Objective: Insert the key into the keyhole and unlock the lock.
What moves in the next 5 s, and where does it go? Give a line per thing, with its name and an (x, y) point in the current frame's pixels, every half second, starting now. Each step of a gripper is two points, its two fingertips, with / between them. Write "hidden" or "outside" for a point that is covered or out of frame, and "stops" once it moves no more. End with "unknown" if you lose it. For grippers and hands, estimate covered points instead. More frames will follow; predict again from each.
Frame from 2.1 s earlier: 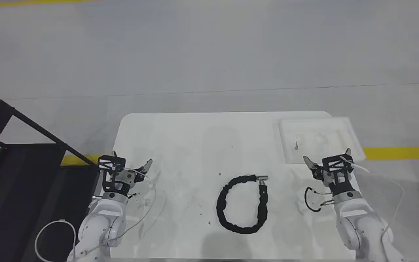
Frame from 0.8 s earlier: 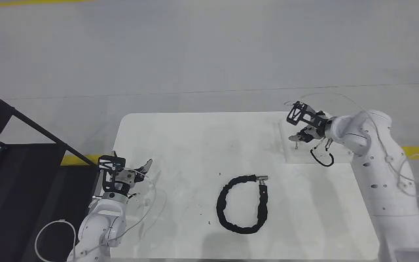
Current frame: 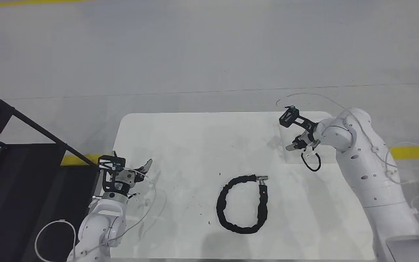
small silver key: (297, 145) (297, 145) (297, 145) (297, 145) (296, 146) (295, 146) (284, 159) (274, 173) (274, 173) (257, 172) (286, 162)
right gripper: (286, 149)/(289, 126) (281, 147)/(290, 136) (286, 148)/(293, 138) (290, 149)/(295, 140) (293, 148)/(296, 142) (295, 147)/(296, 144) (286, 159)/(287, 157) (278, 172)/(278, 170) (278, 172)/(278, 170) (262, 172)/(262, 169) (291, 163)/(291, 160)

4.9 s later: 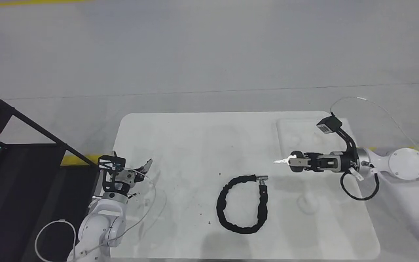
small silver key: (283, 160) (297, 166) stops
left gripper: (114, 151)/(151, 159) (122, 145)/(159, 156) (174, 121)/(205, 142) (218, 124)/(237, 153) (225, 137)/(240, 168) (240, 154)/(244, 188) (248, 165)/(250, 187) (253, 173)/(255, 183) (254, 176)/(255, 180) (253, 170)/(253, 174) (249, 169)/(250, 174)
right gripper: (289, 162)/(289, 159) (302, 167)/(302, 165) stops

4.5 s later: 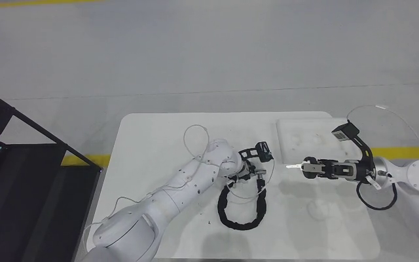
small silver key: (297, 166) (297, 166) (297, 166) (297, 166) (297, 166) (297, 166) (291, 170) (282, 176) (275, 171) (257, 159) (255, 159)
black chain lock: (242, 200) (242, 199) (242, 198) (242, 198) (240, 191) (240, 195) (237, 191) (232, 185) (221, 175) (215, 168) (215, 168)
left gripper: (253, 170)/(253, 174) (249, 169)/(250, 174) (246, 169)/(247, 174) (243, 167)/(244, 172) (238, 164)/(239, 168) (236, 164)/(237, 168) (236, 163)/(237, 167) (229, 155)/(230, 159) (215, 142)/(216, 146) (208, 138)/(209, 141) (208, 138)/(209, 141)
right gripper: (302, 167)/(302, 165) (302, 167)/(302, 165) (302, 167)/(302, 165) (302, 167)/(302, 165) (302, 167)/(302, 165) (302, 167)/(302, 165) (296, 171)/(296, 168) (287, 176)/(287, 174) (280, 172)/(280, 169) (263, 162)/(263, 159) (260, 162)/(261, 160)

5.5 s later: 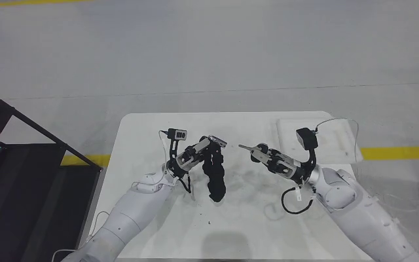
small silver key: (247, 148) (244, 150) (240, 152) (237, 153) (237, 153) (236, 153) (235, 151) stops
right gripper: (252, 152)/(253, 149) (248, 154)/(249, 151) (244, 156)/(245, 153) (241, 157)/(242, 155) (240, 158)/(241, 155) stops

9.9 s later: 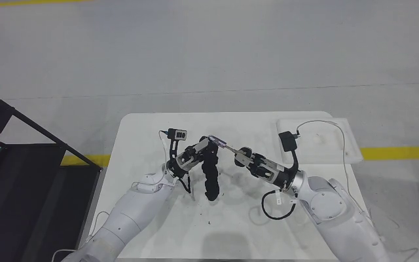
black chain lock: (211, 168) (212, 168) (212, 168) (212, 168) (212, 168) (213, 168) (212, 167) (213, 166) (217, 166) (221, 167) (225, 167)
left gripper: (207, 138)/(208, 141) (207, 138)/(208, 141) (207, 138)/(209, 141) (208, 138)/(209, 141) (207, 138)/(208, 141) (207, 138)/(208, 141) (207, 138)/(208, 141) (210, 139)/(211, 142) (213, 140)/(215, 143) (216, 141)/(218, 145) (218, 142)/(220, 146)
right gripper: (235, 155)/(236, 153) (236, 154)/(237, 152) (236, 153)/(238, 151) (237, 153)/(238, 150) (234, 152)/(236, 150) (232, 152)/(233, 149) (230, 154)/(233, 146) (235, 152)/(239, 147) (239, 148)/(241, 147) (237, 147)/(239, 146) (236, 146)/(237, 144)

